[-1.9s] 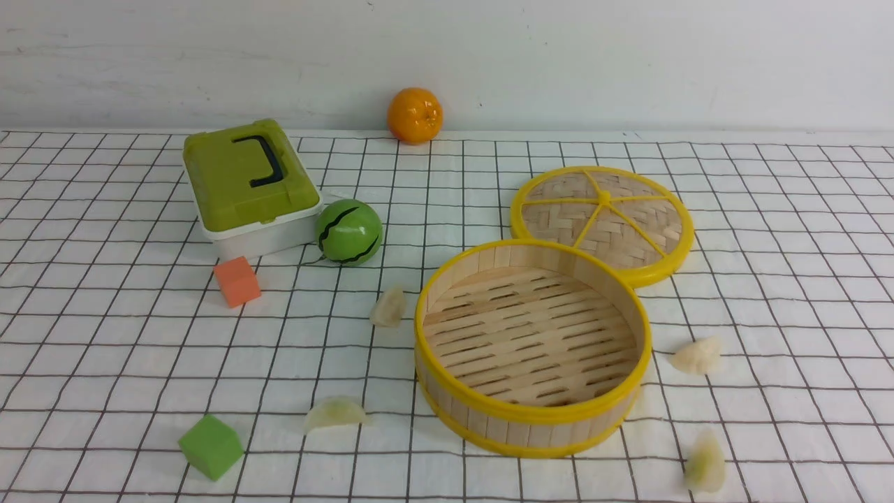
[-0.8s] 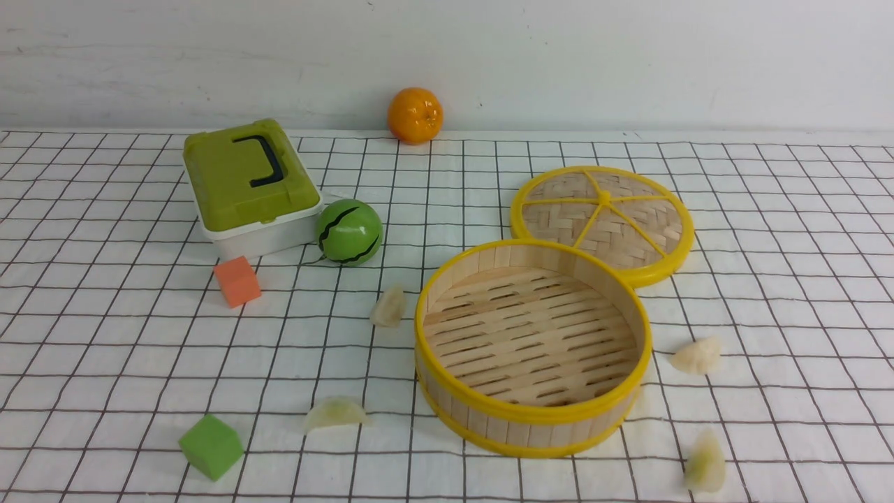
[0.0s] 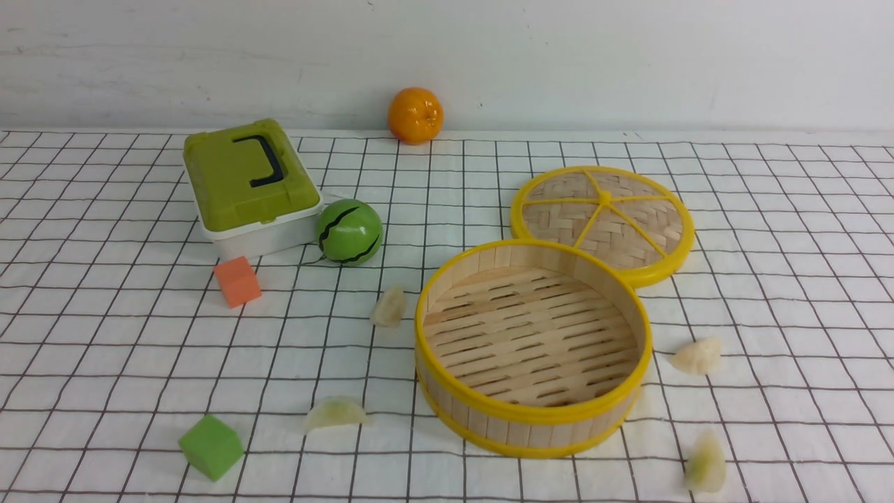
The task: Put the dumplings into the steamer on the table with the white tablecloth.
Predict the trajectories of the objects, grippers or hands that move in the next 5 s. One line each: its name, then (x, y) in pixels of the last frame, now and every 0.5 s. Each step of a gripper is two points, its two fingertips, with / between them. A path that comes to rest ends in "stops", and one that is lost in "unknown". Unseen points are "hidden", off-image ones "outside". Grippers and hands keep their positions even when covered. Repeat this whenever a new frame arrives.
robot's left gripper: outside outside outside outside/(50, 484) (16, 450)/(11, 431) (74, 426)/(75, 426) (268, 347)/(272, 348) (315, 266)/(374, 272) (342, 287)/(394, 295) (371, 306)/(396, 308) (378, 269)/(378, 269)
robot's right gripper: outside outside outside outside outside (881, 345)/(881, 345) outside outside outside outside outside

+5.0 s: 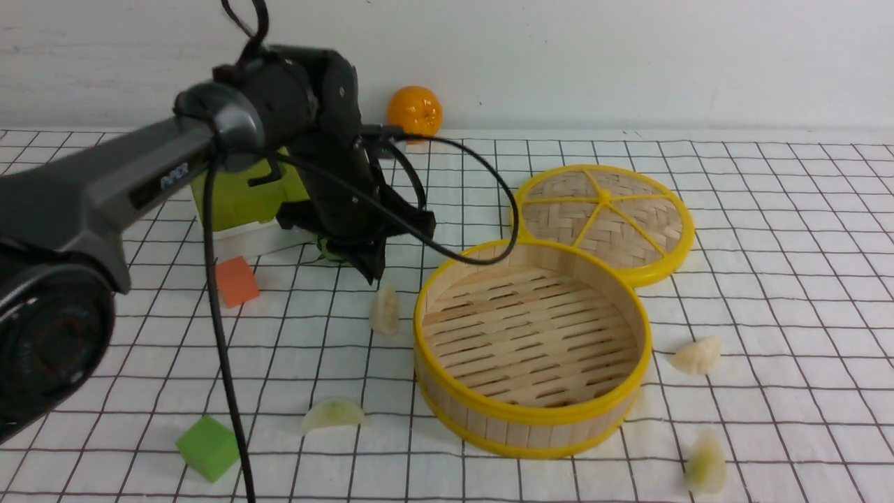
white dumpling: (386, 310) (386, 310) (384, 311) (383, 311) (429, 314) (487, 317) (544, 319) (556, 316) stops
robot's left gripper: (378, 269)/(378, 269) (365, 220)/(372, 220) (361, 290)/(413, 289) (377, 310)/(397, 309) (384, 231)/(408, 232) (539, 306)/(564, 310) (550, 318)/(573, 320) (506, 235)/(559, 245) (325, 166)/(390, 179) (240, 389)/(296, 405) (298, 394)/(339, 421)

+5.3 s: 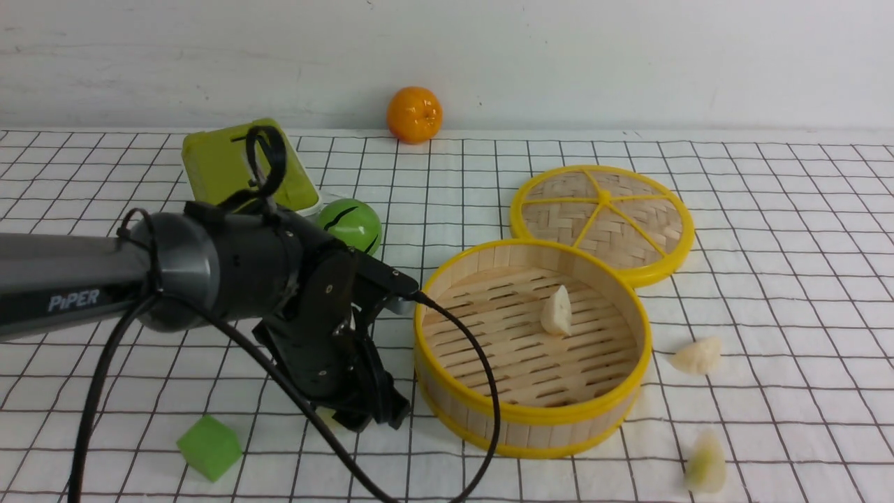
pale green dumpling: (335, 414) (341, 402) (403, 280) (484, 280) (494, 298) (502, 312) stops
robot's left gripper: (327, 396)/(364, 421) (328, 417)/(346, 428) (408, 225)/(432, 226) (485, 269)/(507, 272) (497, 297)/(516, 300) (478, 296)/(520, 304) (380, 48)/(434, 56) (119, 295)/(151, 306) outside outside outside
robot's right gripper: outside outside outside outside outside outside outside (814, 366)/(834, 355) (759, 329)/(786, 330) (681, 318)/(737, 330) (676, 351)/(719, 364)

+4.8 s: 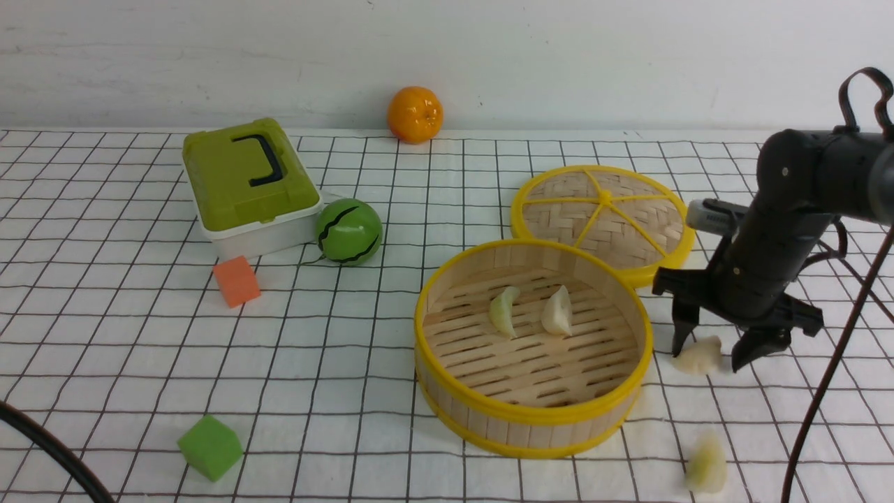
white dumpling: (697, 355) (714, 317) (624, 298) (551, 312) (535, 340) (519, 369) stops
pale green dumpling: (705, 462) (705, 462) (705, 462) (705, 462) (705, 462) (705, 462) (706, 465) (707, 470) (710, 408) (625, 356) (594, 360)
robot's right gripper: (676, 346)/(730, 360) (690, 345)/(716, 351) (610, 259)/(636, 253) (499, 338)/(523, 328) (499, 376)/(535, 360) (613, 361)/(659, 335) (720, 438)/(773, 433) (678, 465)/(726, 461) (695, 429)/(724, 424) (598, 319)/(624, 314) (553, 366)/(577, 359)

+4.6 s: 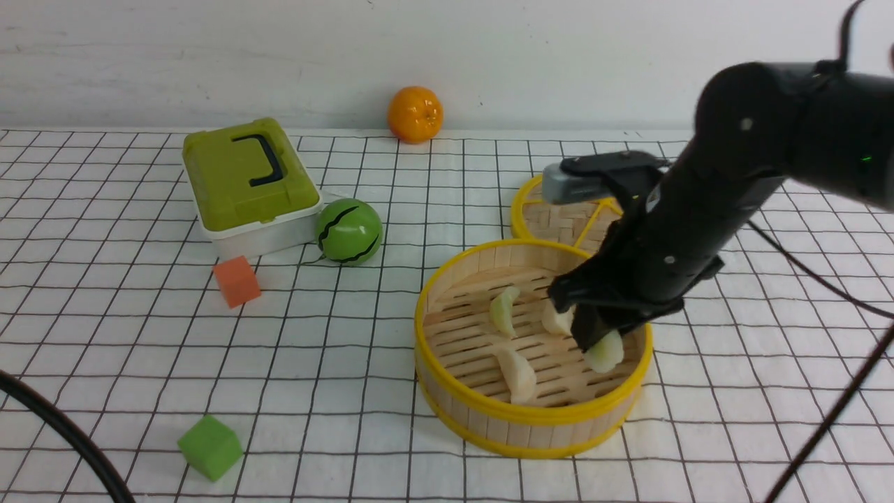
pale green dumpling: (603, 347) (591, 364) (582, 369) (577, 357) stops
robot's right gripper: (581, 336)/(606, 330) (553, 367)/(576, 360) (568, 329)/(610, 315) (753, 190)/(771, 181) (860, 272)/(868, 267) (849, 319)/(858, 314) outside outside outside stops

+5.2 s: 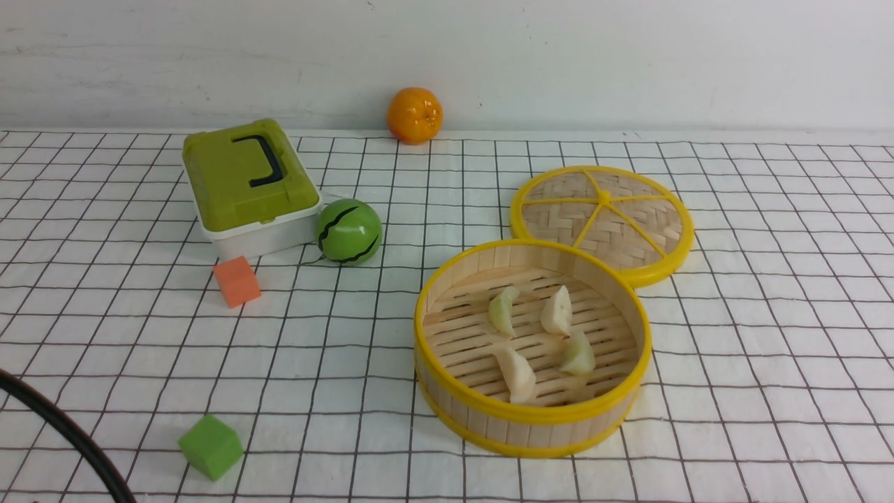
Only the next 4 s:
robot's left gripper: outside (63, 397)/(70, 399) outside outside outside outside stops

